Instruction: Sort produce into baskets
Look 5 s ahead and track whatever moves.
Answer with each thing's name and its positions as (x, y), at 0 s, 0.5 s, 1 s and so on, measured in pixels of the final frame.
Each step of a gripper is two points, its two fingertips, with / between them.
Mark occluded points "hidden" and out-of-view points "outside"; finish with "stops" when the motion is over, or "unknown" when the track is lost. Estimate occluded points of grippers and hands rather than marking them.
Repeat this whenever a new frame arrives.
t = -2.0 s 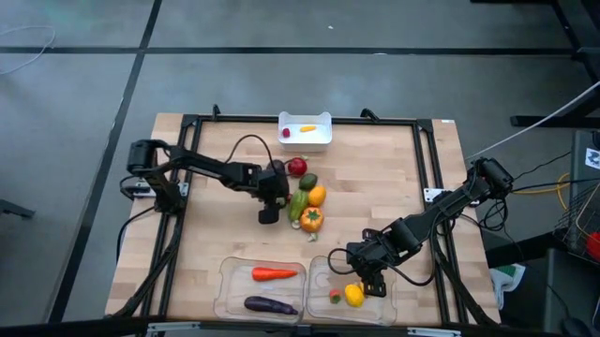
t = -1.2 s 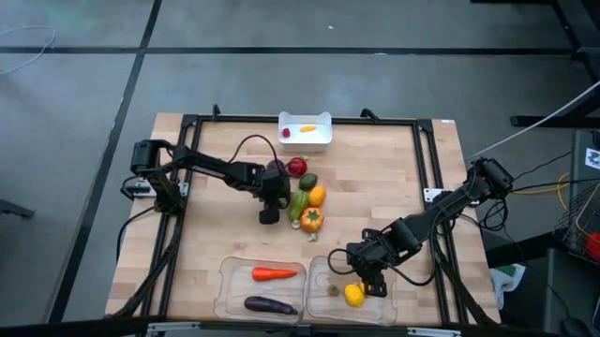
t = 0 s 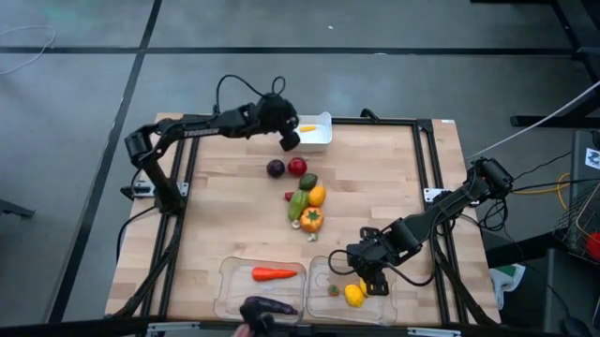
orange mango: (317, 196) (317, 196) (317, 196) (317, 196) (317, 196) (316, 196) hidden hidden hidden (329, 221) (343, 256)
robot's right gripper: (362, 278)/(361, 262) (357, 265)/(354, 249) (341, 220)/(337, 205) (326, 200)/(319, 186) (322, 202)/(314, 190) (320, 200)/(312, 189) (322, 202)/(316, 192) (323, 201)/(318, 191) (331, 199)/(325, 188) (332, 224)/(328, 214) (351, 262)/(347, 251)

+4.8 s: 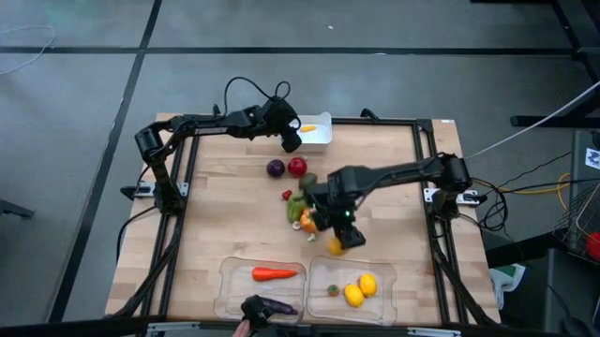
strawberry: (333, 290) (333, 290) (333, 290) (333, 291) (331, 301) stops
yellow lemon: (353, 295) (353, 295) (353, 295) (354, 305) stops
orange mango: (337, 243) (352, 275) stops
robot's left gripper: (291, 121)/(297, 130) (291, 121)/(297, 130) (291, 121)/(297, 130) (291, 121)/(297, 130) (295, 126)/(300, 134) (303, 141)/(307, 150) (295, 180)/(294, 190) (285, 188)/(285, 198) (287, 190)/(288, 200) (288, 195)/(289, 204) (288, 196)/(289, 201)
robot's right gripper: (343, 248)/(338, 238) (360, 277)/(354, 266) (360, 280)/(354, 267) (363, 287)/(354, 270) (371, 283)/(363, 266) (376, 266)/(367, 250) (363, 233)/(354, 218) (346, 211)/(339, 196) (337, 196)/(332, 181) stops

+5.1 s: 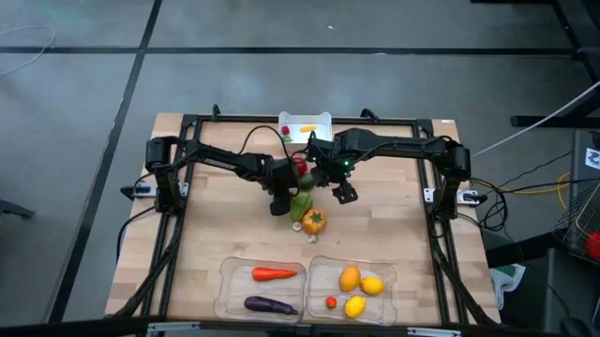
small red produce piece: hidden (296, 179) (292, 129) (298, 129) (305, 130) stops
robot's left gripper: (289, 195)/(289, 201) (295, 180)/(295, 187) (296, 140)/(298, 146) (289, 126)/(293, 132) stops
robot's right gripper: (334, 194)/(328, 179) (334, 192)/(328, 177) (333, 192)/(328, 177) (326, 190)/(321, 175) (321, 190)/(316, 174) (314, 185)/(309, 170) (311, 185)/(307, 171) (312, 188)/(307, 174) (311, 186)/(308, 176) (320, 186)/(317, 175) (334, 212)/(331, 200)

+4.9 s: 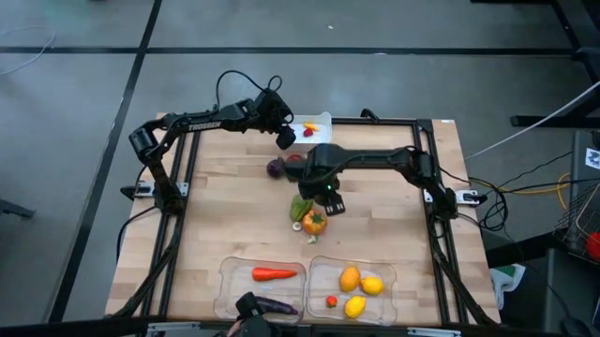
robot's left gripper: (288, 123)/(294, 132) (288, 123)/(294, 132) (287, 124)/(294, 132) (286, 125)/(293, 133) (287, 124)/(293, 133) (287, 124)/(292, 133) (290, 129)/(295, 139) (292, 147)/(294, 158) (279, 159)/(280, 170) stops
robot's right gripper: (332, 204)/(328, 192) (339, 237)/(337, 223) (353, 266)/(352, 251) (358, 279)/(359, 263) (352, 279)/(353, 263) (351, 281)/(351, 259) (353, 260)/(352, 238) (348, 224)/(346, 202) (354, 200)/(352, 180) (354, 192)/(354, 173) (344, 191)/(343, 173)

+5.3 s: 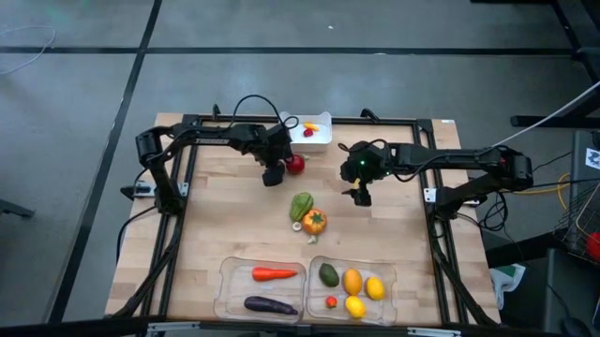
robot's left gripper: (277, 163)/(279, 174) (276, 165)/(279, 175) (277, 167)/(278, 174) (280, 164)/(282, 170) (278, 165)/(280, 172) (277, 166)/(279, 173) (270, 160)/(271, 170) (266, 154)/(271, 166) (265, 155)/(273, 166) (264, 158)/(275, 167) (263, 160)/(277, 173)

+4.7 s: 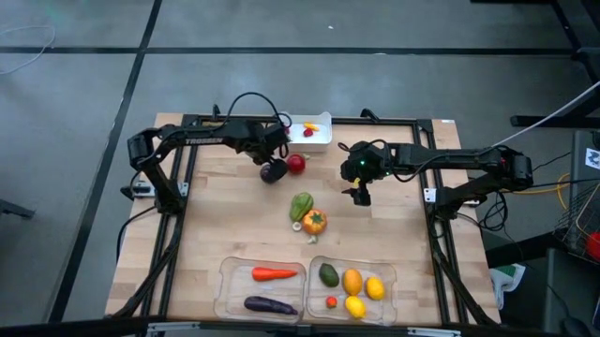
round dark purple produce: (269, 173) (269, 174) (270, 175) (270, 175) (270, 174) (270, 172) hidden hidden hidden hidden (290, 298)
robot's left gripper: (264, 159)/(277, 170) (264, 162)/(277, 176) (264, 166)/(276, 181) (264, 167)/(276, 182) (264, 168)/(275, 182) (267, 166)/(276, 178) (275, 195)/(282, 210) (269, 255)/(274, 273) (269, 272)/(275, 290) (268, 273)/(277, 291) (271, 266)/(284, 286)

